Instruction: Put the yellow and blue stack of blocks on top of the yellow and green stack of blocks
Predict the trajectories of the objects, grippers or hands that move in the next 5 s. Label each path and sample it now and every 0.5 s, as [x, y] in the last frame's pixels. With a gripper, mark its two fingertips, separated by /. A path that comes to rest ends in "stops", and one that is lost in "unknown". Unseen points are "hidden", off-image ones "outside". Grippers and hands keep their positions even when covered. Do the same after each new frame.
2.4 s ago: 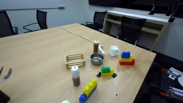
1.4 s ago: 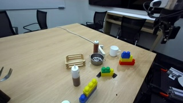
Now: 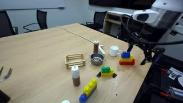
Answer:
yellow and blue block stack: [89, 91] [89, 91] [89, 91] [89, 91] [89, 91] [89, 91] [89, 91] [89, 91] [89, 91] [91, 89] [93, 86]
gripper: [128, 52]/[141, 63] [127, 52]/[140, 63] [117, 62]/[132, 74] [97, 72]/[110, 83] [95, 72]/[107, 83] [90, 73]/[102, 83] [85, 77]/[96, 88] [88, 81]/[98, 91] [89, 84]/[96, 90] [91, 84]/[95, 88] [95, 81]/[99, 85]

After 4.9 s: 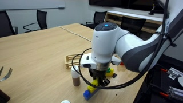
yellow and blue block stack: [92, 89] [97, 78] [101, 67] [102, 64] [102, 61] [101, 65] [102, 67] [103, 66] stops
gripper: [94, 82]/[98, 86] [97, 74]/[101, 79] [104, 63]/[106, 67] [108, 61]/[110, 66] [106, 59]/[108, 63] [105, 62]/[106, 66] [104, 63]/[106, 67] [106, 64]/[108, 67] [106, 62]/[108, 65] stops

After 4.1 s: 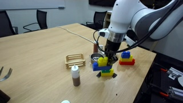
gripper: [106, 62]/[108, 65] [107, 61]/[109, 65] [106, 62]/[108, 66] [106, 63]/[108, 66] [106, 62]/[108, 66] [106, 62]/[108, 66] [107, 62]/[108, 66] [107, 63]/[108, 67] [106, 64]/[107, 68] [107, 65]/[109, 71] [105, 58]/[108, 67]

